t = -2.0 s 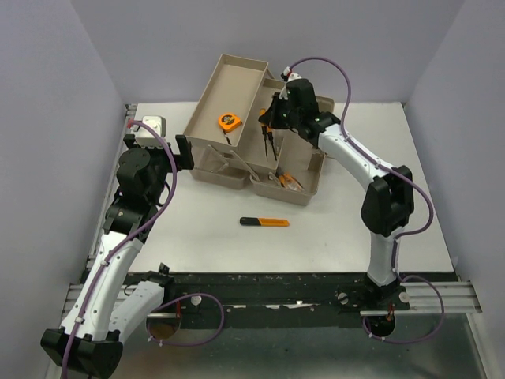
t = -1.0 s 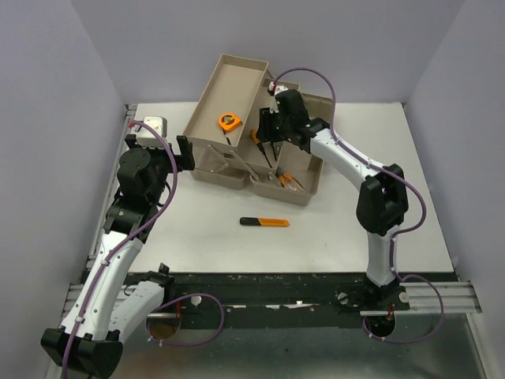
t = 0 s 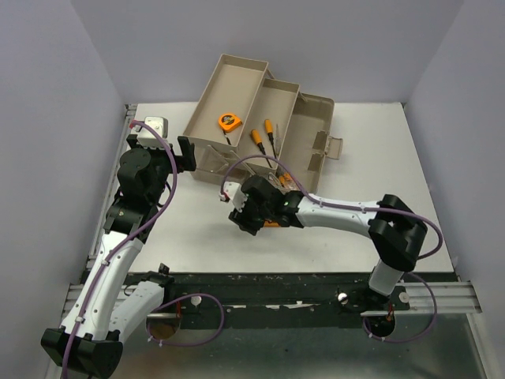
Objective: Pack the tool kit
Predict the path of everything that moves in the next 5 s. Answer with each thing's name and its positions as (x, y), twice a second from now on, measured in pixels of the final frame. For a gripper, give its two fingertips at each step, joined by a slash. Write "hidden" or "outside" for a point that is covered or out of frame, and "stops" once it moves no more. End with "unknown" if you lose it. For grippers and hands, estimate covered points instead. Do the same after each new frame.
orange and black utility knife: (264, 222) hidden hidden hidden (278, 181) (278, 157) (278, 152) (263, 143) (234, 128) (212, 118) (215, 120)
robot's left gripper: (161, 141)/(192, 143) (161, 141)/(192, 143) (161, 141)/(192, 143) (165, 140)/(196, 143) (199, 140)/(224, 153) (264, 168)/(278, 183) (283, 174)/(285, 175) (267, 147)/(270, 148) (220, 113)/(223, 114) (205, 127)/(217, 129) (196, 117)/(219, 120)
robot's right gripper: (240, 228)/(246, 215) (249, 231)/(254, 216) (246, 228)/(250, 216) (249, 221)/(249, 221) (275, 163)/(275, 163) (280, 140)/(280, 140) (280, 139)/(280, 139) (285, 141)/(312, 139) (315, 150)/(342, 151) (317, 155)/(343, 157) (322, 158)/(348, 160)

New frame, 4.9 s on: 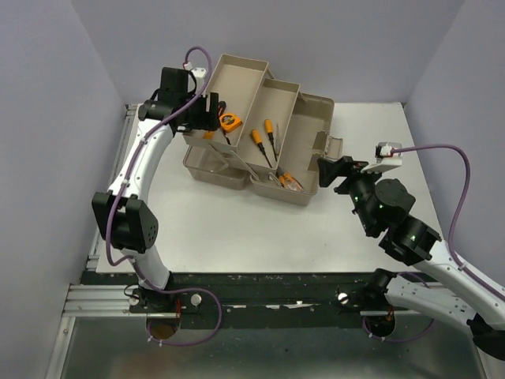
beige toolbox with translucent lid: (259, 136) (259, 136) (259, 135) (260, 135) (261, 134) (262, 133) (262, 132) (262, 131) (263, 131) (263, 129) (266, 126)
orange and black utility knife: (215, 120) (215, 120) (216, 120) (217, 119) (218, 120) (222, 119) (226, 117) (227, 117) (228, 116) (233, 115) (248, 112)
orange-handled screwdriver: (262, 148) (262, 148) (262, 148) (264, 148) (265, 148) (267, 146) (269, 144) (270, 143) (270, 143) (273, 143) (279, 144)
orange-handled screwdriver: (271, 139) (271, 139) (272, 139) (273, 138) (275, 138) (276, 136) (277, 134) (277, 133) (278, 133) (280, 133) (287, 134)
orange tape measure: (230, 122) (230, 122) (230, 122) (231, 122) (233, 122) (237, 120) (241, 118) (242, 118) (243, 117) (249, 116) (263, 114)
robot's left gripper: (200, 122)/(220, 125) (182, 115)/(202, 118) (188, 126)/(195, 127) (193, 128)/(193, 128) (195, 129)/(195, 129) (201, 129)/(201, 129) (207, 129)/(207, 129) (210, 129)/(210, 129) (210, 129)/(210, 129) (213, 126)/(213, 126) (229, 123)/(229, 123)
robot's right gripper: (321, 157)/(347, 159) (322, 161)/(347, 163) (312, 168)/(337, 171) (313, 176)/(331, 179) (317, 183)/(324, 185) (319, 181)/(320, 182) (319, 180)/(320, 180) (319, 180)/(319, 180) (318, 179)/(319, 180) (318, 178)/(319, 179) (315, 176)/(316, 176)

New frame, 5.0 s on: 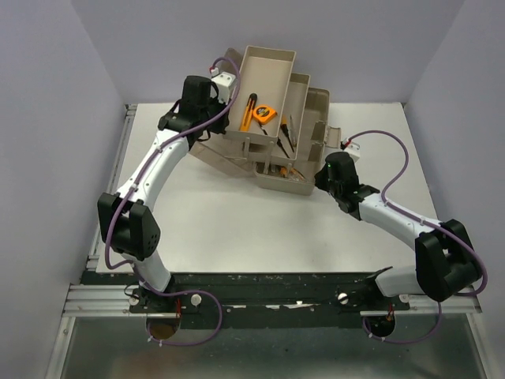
beige toolbox with translucent lid: (266, 126) (272, 123) (276, 123) (277, 124) (279, 125) (278, 127) (279, 133) (279, 136) (279, 136) (280, 136) (274, 135)
orange and black utility knife: (249, 112) (259, 117) (267, 120) (270, 121) (273, 123) hidden (231, 127) stops
orange-handled screwdriver: (279, 144) (286, 152) hidden (297, 156) (300, 158) (298, 156) (291, 152) (286, 153) stops
orange-handled screwdriver: (287, 134) (292, 145) hidden (301, 152) (304, 155) (303, 152) (294, 145) (290, 142) (290, 142) (291, 142) (291, 147)
orange tape measure: (264, 114) (275, 120) (283, 123) (286, 124) (290, 126) (284, 125) (257, 129) (247, 131) stops
orange-handled pliers: (291, 172) (289, 174) (292, 176) (295, 178) (298, 180) (303, 180) (313, 177) (317, 176) (317, 176) (318, 176) (314, 180)
robot's left gripper: (230, 123)/(230, 123) (240, 127)/(240, 127) (246, 129)/(246, 129) (248, 129)/(248, 129) (252, 132)/(252, 132) (257, 121)/(272, 134) (225, 104)/(252, 118) (176, 153)/(201, 148) (203, 164)/(218, 160) (221, 161)/(221, 161) (211, 154)/(211, 154)
robot's right gripper: (315, 176)/(316, 176) (311, 176)/(315, 178) (307, 161)/(323, 169) (305, 155)/(323, 162) (312, 159)/(315, 160) (315, 157)/(316, 157) (312, 157)/(313, 157) (311, 154)/(311, 155) (311, 155)/(311, 155) (310, 155)/(312, 155) (315, 148)/(332, 153)

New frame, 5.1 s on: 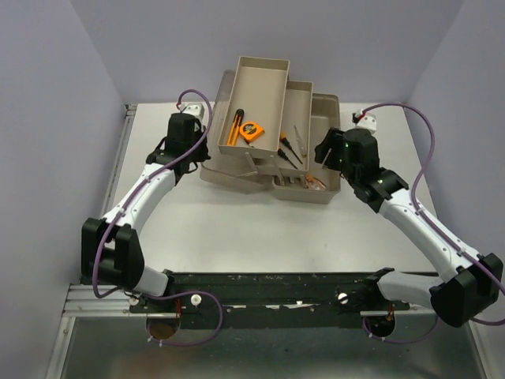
beige toolbox with translucent lid: (272, 134) (267, 134) (273, 133) (285, 135) (297, 144) (301, 149) stops
orange and black utility knife: (235, 127) (239, 130) hidden (272, 141) (277, 151) (280, 156) stops
orange tape measure: (251, 132) (254, 136) (269, 142) hidden (294, 163) hidden (294, 163) (294, 163) (293, 163) stops
orange-handled pliers: (313, 181) (299, 188) (300, 191) hidden hidden hidden hidden hidden hidden hidden hidden
robot's left gripper: (206, 149)/(206, 149) (206, 132)/(206, 132) (234, 129)/(234, 129) (279, 139)/(279, 139) (328, 182)/(335, 201) (308, 178)/(322, 204) (282, 125)/(305, 142) (263, 126)/(285, 135) (279, 126)/(286, 130) (272, 140)/(275, 142) (235, 177)/(248, 185)
robot's right gripper: (318, 147)/(337, 152) (330, 151)/(349, 157) (337, 152)/(357, 158) (376, 153)/(400, 163) (393, 158)/(419, 169) (386, 152)/(418, 163) (373, 153)/(394, 169) (364, 168)/(378, 184) (363, 172)/(377, 187) (365, 174)/(379, 188) (361, 176)/(374, 190)

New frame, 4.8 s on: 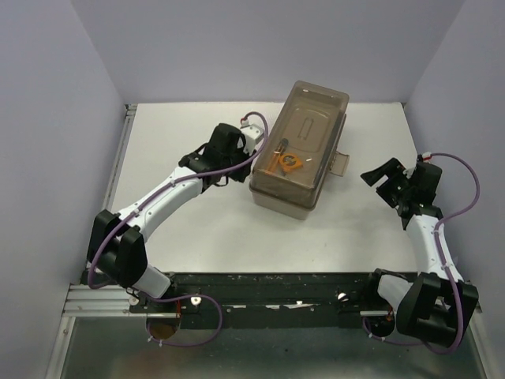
beige toolbox with translucent lid: (298, 150) (299, 150) (297, 152) (294, 155) (273, 167) (268, 170) stops
orange and black utility knife: (277, 156) (278, 156) (275, 158) (270, 161) (250, 177) (245, 181) stops
orange tape measure: (290, 163) (290, 163) (288, 165) (284, 168) (264, 184) (260, 187) stops
robot's left gripper: (246, 169)/(251, 172) (245, 120)/(269, 133) (272, 123)/(290, 132) (266, 137)/(276, 142) (242, 153)/(253, 159) (229, 135)/(254, 148) (230, 143)/(253, 153) stops
robot's right gripper: (364, 175)/(377, 189) (361, 174)/(373, 188) (360, 175)/(373, 189) (360, 175)/(373, 189) (357, 179)/(369, 192) (326, 186)/(339, 199) (315, 182)/(326, 194) (312, 181)/(320, 193) (313, 174)/(320, 186) (309, 174)/(315, 184) (313, 179)/(315, 183)

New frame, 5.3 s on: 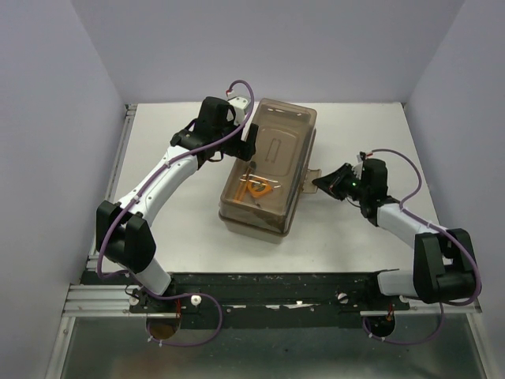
robot's left gripper: (231, 142)/(254, 151) (232, 142)/(254, 151) (233, 142)/(255, 152) (233, 143)/(255, 152) (233, 143)/(255, 152) (229, 147)/(251, 157) (239, 149)/(251, 154) (240, 148)/(251, 153) (241, 148)/(251, 153) (222, 147)/(245, 157) (162, 153)/(188, 151)
robot's right gripper: (314, 181)/(315, 182) (316, 179)/(317, 180) (309, 173)/(313, 176) (304, 168)/(309, 174) (321, 169)/(334, 177) (316, 184)/(331, 189) (304, 186)/(319, 190) (301, 184)/(315, 188) (300, 180)/(314, 184) (310, 184)/(325, 190) (347, 166)/(363, 173)

